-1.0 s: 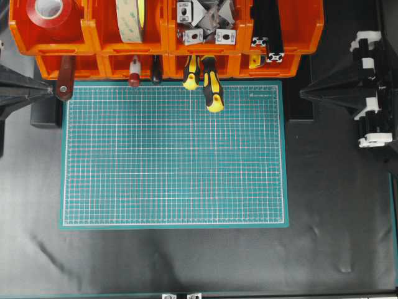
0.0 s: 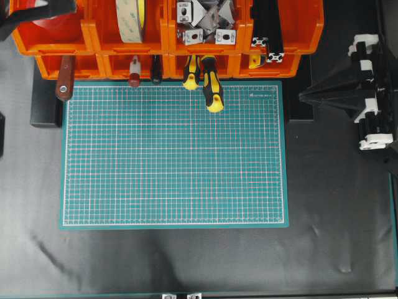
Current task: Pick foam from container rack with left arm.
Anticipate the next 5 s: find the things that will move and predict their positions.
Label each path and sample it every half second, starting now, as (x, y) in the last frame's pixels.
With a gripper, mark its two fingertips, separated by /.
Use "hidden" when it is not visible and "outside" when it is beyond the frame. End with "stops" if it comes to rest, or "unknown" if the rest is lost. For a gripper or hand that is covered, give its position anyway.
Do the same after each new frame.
black foam tape roll: (131, 12) (131, 12) (131, 12) (134, 15) (144, 25) (155, 100) (157, 153) (153, 158) (157, 163) (161, 165) (162, 165)
left gripper: (75, 4)/(76, 9) (98, 0)/(99, 5) (136, 0)/(136, 5) (155, 4)/(156, 5) (161, 22)/(161, 26) (154, 112)/(156, 129) (149, 171)/(150, 192) (151, 173)/(148, 186) (155, 160)/(151, 184) (159, 150)/(154, 182) (138, 147)/(131, 187)

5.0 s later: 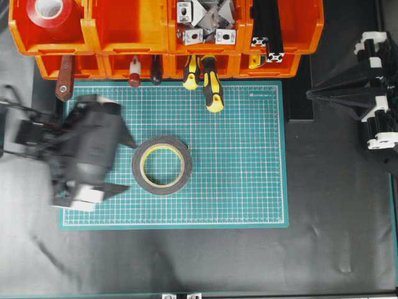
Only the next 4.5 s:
left gripper: (136, 147)/(129, 188) (70, 125)/(56, 170) (19, 108)/(0, 156) (16, 103)/(0, 151) (13, 98)/(0, 146) (15, 100)/(2, 148) (17, 101)/(4, 149) (19, 103)/(6, 149) stops

